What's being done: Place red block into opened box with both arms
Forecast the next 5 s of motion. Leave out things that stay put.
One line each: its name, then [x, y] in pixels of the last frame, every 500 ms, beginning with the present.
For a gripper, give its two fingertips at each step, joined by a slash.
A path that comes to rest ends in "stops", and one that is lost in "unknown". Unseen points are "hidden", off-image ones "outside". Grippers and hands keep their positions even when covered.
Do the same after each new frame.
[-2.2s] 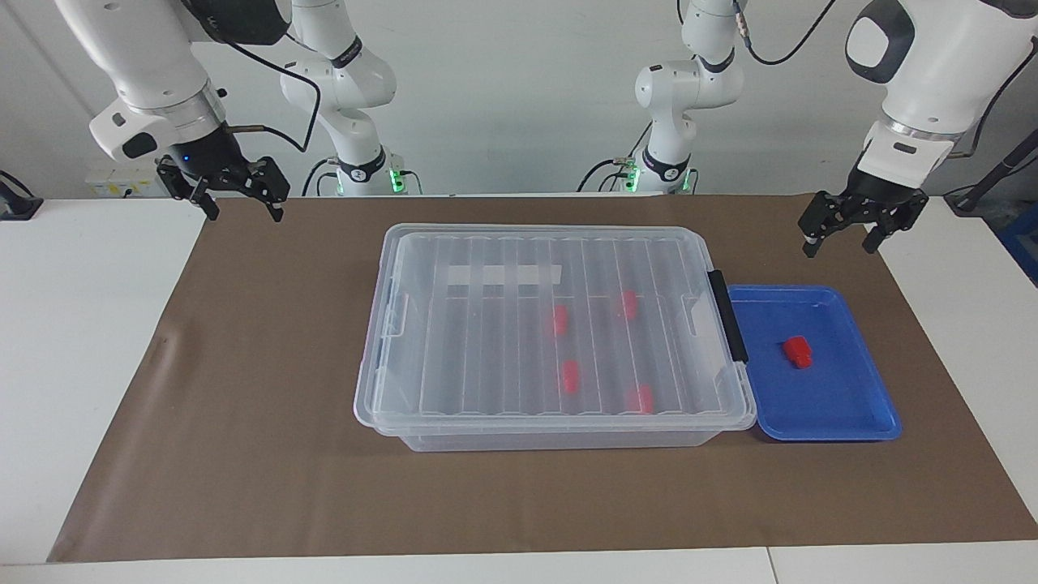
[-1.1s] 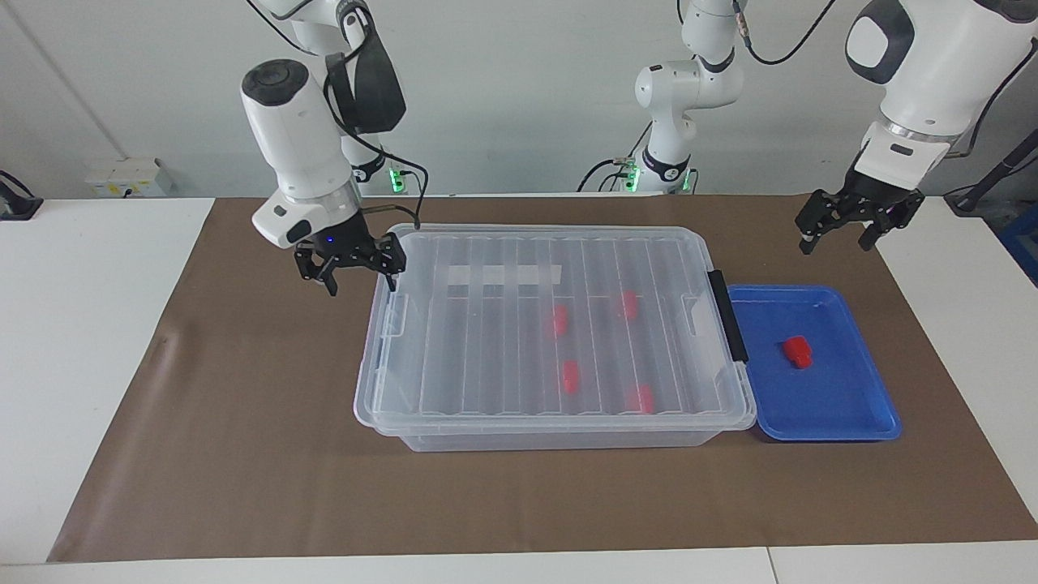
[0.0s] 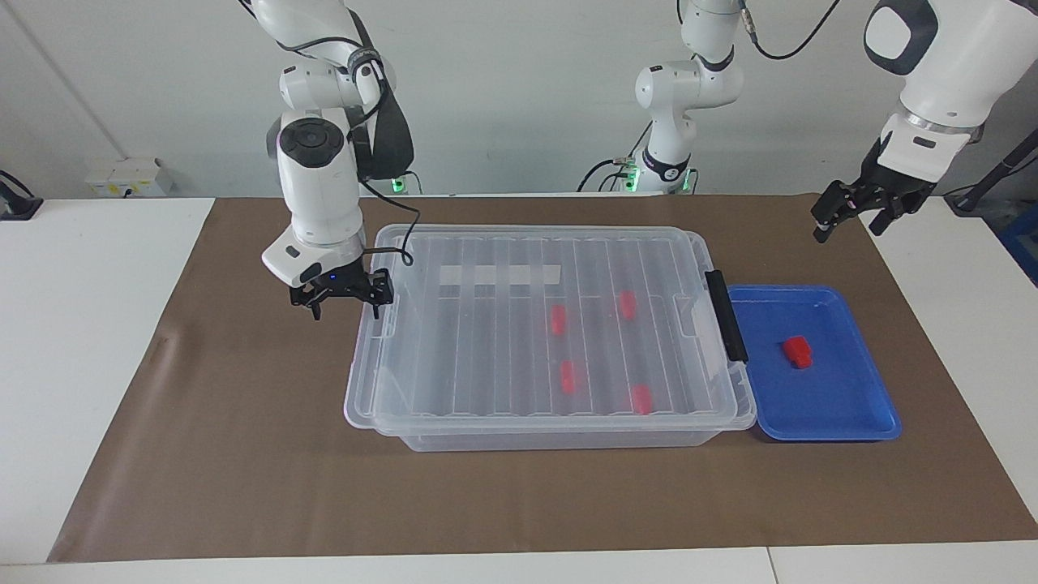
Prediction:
clear plastic box lid: [539, 324] [509, 325] [489, 326] [473, 326] [451, 326] [435, 326] stops
red block: [798, 350] [798, 350] [798, 350] [798, 350] [798, 350] [798, 350] [806, 350] [817, 346] [832, 315] [781, 297] [708, 318]
robot's left gripper: [823, 239]/[875, 231] [820, 277]/[867, 267] [805, 319]/[849, 311] [797, 342]/[836, 332] [784, 346]/[823, 338] [778, 350]/[815, 342] [787, 352]/[807, 348] [809, 347]/[824, 344] [832, 305]/[849, 301] [759, 295]/[775, 288] [692, 320]/[707, 312]
robot's right gripper: [318, 315]/[372, 315] [291, 317]/[346, 320] [269, 316]/[325, 321] [246, 314]/[303, 322] [228, 312]/[285, 322] [212, 307]/[268, 318] [205, 304]/[261, 317] [204, 296]/[261, 309] [208, 237]/[265, 246] [209, 206]/[267, 214] [210, 207]/[267, 216]

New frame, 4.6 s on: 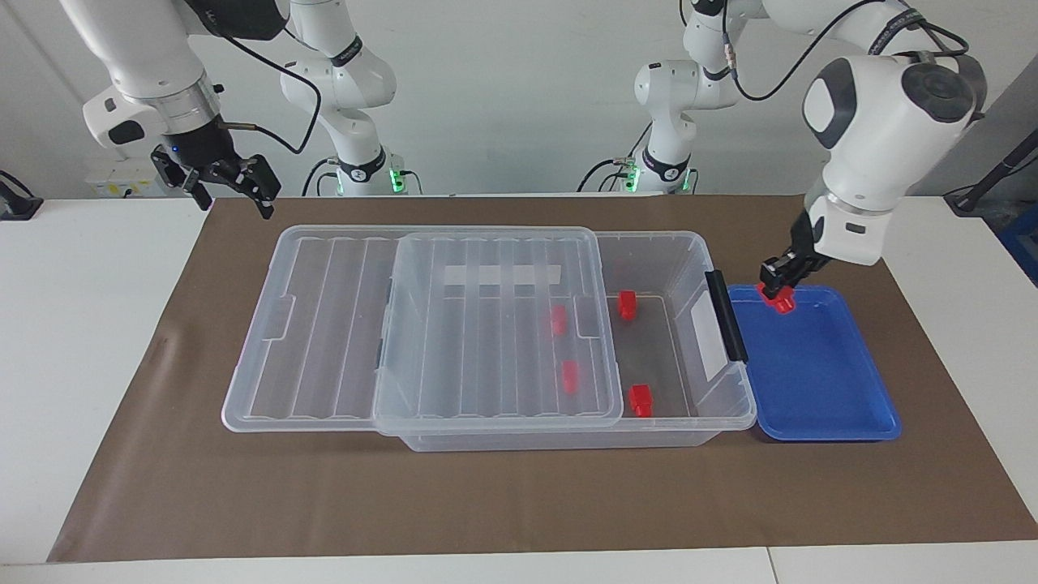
red block: [778, 297] [699, 320] [657, 332] [646, 340] [641, 349] stops
robot's left gripper: [748, 296]/[763, 289] [683, 323]/[698, 316] [647, 332]/[662, 327] [638, 339]/[653, 335] [633, 349]/[647, 345] [631, 353]/[645, 350] [622, 355]/[655, 346] [625, 340]/[666, 328] [642, 300]/[683, 283] [698, 252]/[744, 235] [817, 217]/[866, 206]
robot's right gripper: [210, 206]/[267, 215] [210, 207]/[267, 216] [211, 208]/[268, 216] [216, 209]/[274, 217] [215, 209]/[273, 217] [218, 209]/[276, 216] [223, 209]/[280, 215] [223, 209]/[279, 215] [221, 209]/[278, 216] [206, 225]/[263, 227] [213, 277]/[229, 275]

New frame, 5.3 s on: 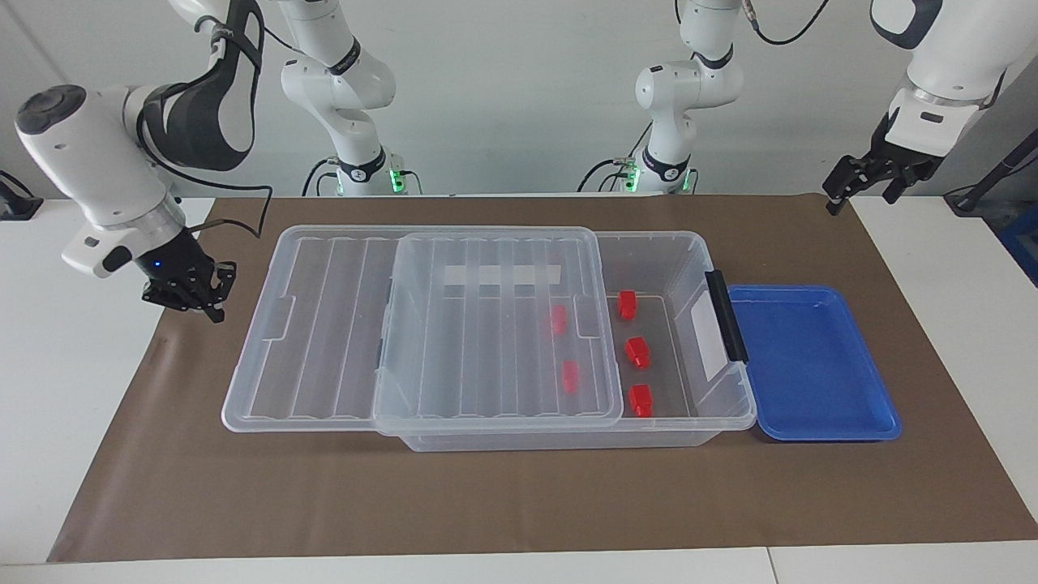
clear plastic box lid: [427, 326] [427, 326] [434, 326] [497, 324] [518, 324] [530, 324] [545, 324] stops
robot's right gripper: [219, 320]/[220, 320] [243, 341]/[244, 341] [267, 342]/[267, 342] [316, 340]/[317, 340] [339, 340]/[339, 339] [354, 338]/[355, 338] [370, 336]/[371, 336] [361, 337]/[362, 337] [305, 302]/[324, 300] [239, 215]/[297, 217] [229, 202]/[288, 206]

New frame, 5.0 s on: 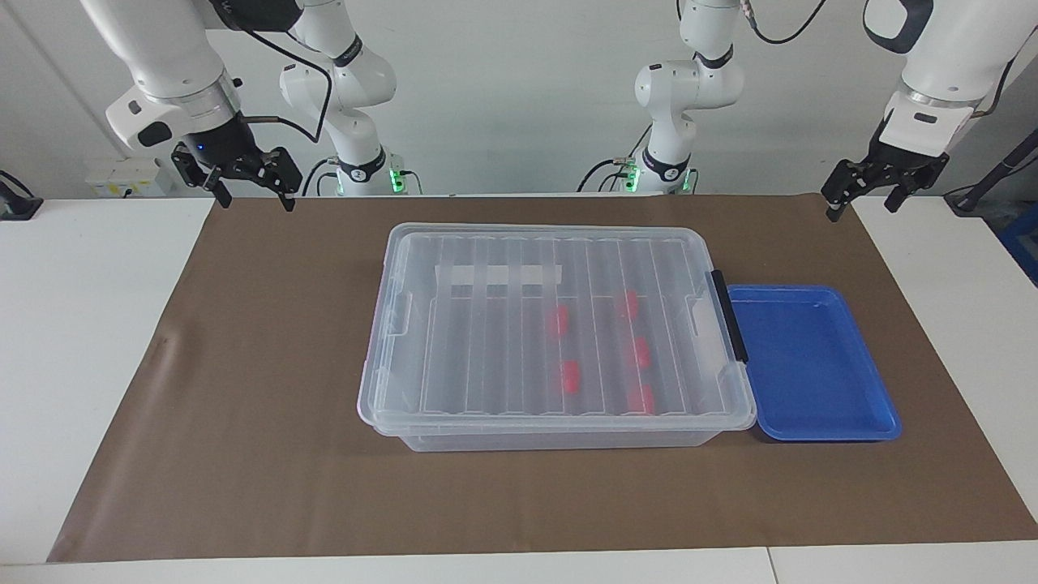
robot's left gripper: [836, 217]/[890, 207] [835, 217]/[889, 208] [835, 217]/[889, 208] [835, 217]/[889, 208] [835, 217]/[889, 208] [835, 217]/[889, 208] [835, 217]/[889, 208] [829, 216]/[882, 208] [814, 216]/[862, 210] [808, 214]/[856, 209] [803, 209]/[851, 203]

